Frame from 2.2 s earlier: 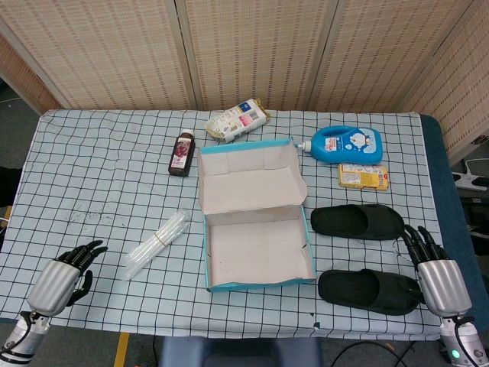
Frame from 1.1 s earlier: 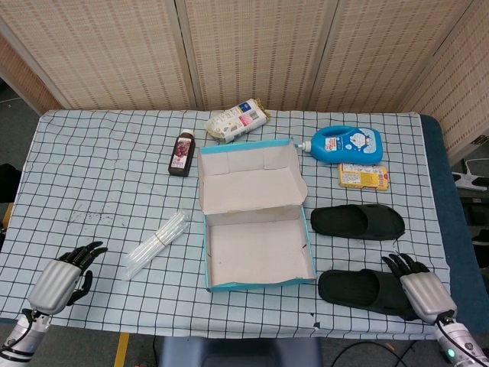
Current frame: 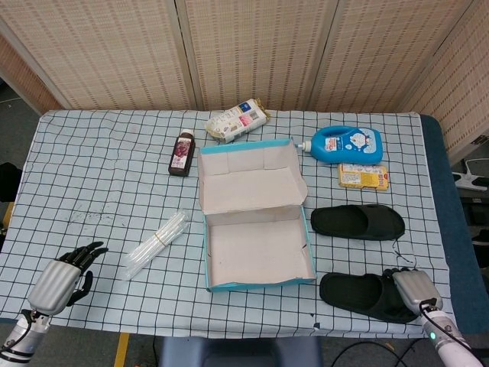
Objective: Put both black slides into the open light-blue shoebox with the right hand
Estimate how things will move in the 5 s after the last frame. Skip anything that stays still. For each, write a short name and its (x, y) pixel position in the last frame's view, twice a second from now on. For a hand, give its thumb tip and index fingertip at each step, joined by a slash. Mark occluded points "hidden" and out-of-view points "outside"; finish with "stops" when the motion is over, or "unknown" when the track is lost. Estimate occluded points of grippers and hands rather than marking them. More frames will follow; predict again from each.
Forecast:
black slide sandal: (371, 297) (371, 291) (355, 282) (287, 268) (257, 263) (264, 262) (273, 266) (273, 265) (267, 262) stops
right robot hand: (387, 313)/(383, 274) (391, 310)/(384, 267) (381, 301)/(370, 256) (311, 278)/(297, 237) (280, 268)/(265, 231) (288, 268)/(274, 233) (293, 272)/(281, 238) (295, 270)/(279, 232) (304, 262)/(284, 215) (348, 245)/(340, 192) (373, 248)/(367, 200)

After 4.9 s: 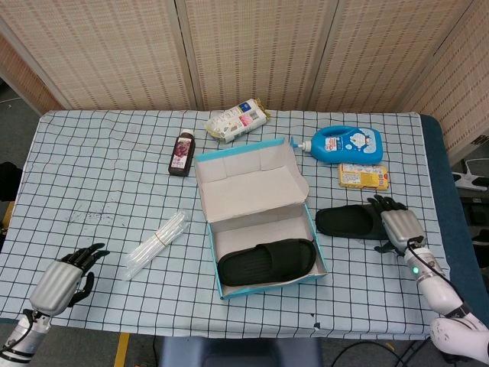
black slide sandal: (267, 262) (267, 262) (267, 262) (267, 262) (267, 262) (267, 262) (268, 264) (270, 268) (273, 272) (280, 271) (283, 266)
black slide sandal: (363, 222) (363, 221) (364, 219) (357, 209) (315, 209) (280, 218) (274, 226) (274, 230) (272, 236) (277, 236) (281, 234)
light-blue shoebox: (258, 218) (258, 218) (258, 218) (258, 218) (258, 218) (258, 218) (261, 218) (265, 218) (267, 219) (273, 218) (277, 215)
right robot hand: (374, 248)/(368, 200) (368, 243)/(363, 200) (363, 237)/(358, 202) (355, 232)/(350, 193) (318, 237)/(309, 196) (284, 242)/(272, 204) (277, 247)/(264, 213) (275, 249)/(263, 217) (271, 252)/(262, 222) (276, 252)/(267, 224) (280, 249)/(271, 222)

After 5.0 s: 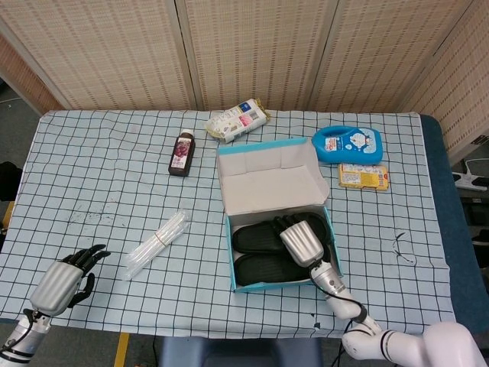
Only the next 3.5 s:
right robot hand: (280, 249)/(271, 222) (286, 245)/(273, 213) (296, 244)/(278, 204) (308, 242)/(303, 215) (310, 243)/(309, 215) (311, 244)/(312, 218) stops

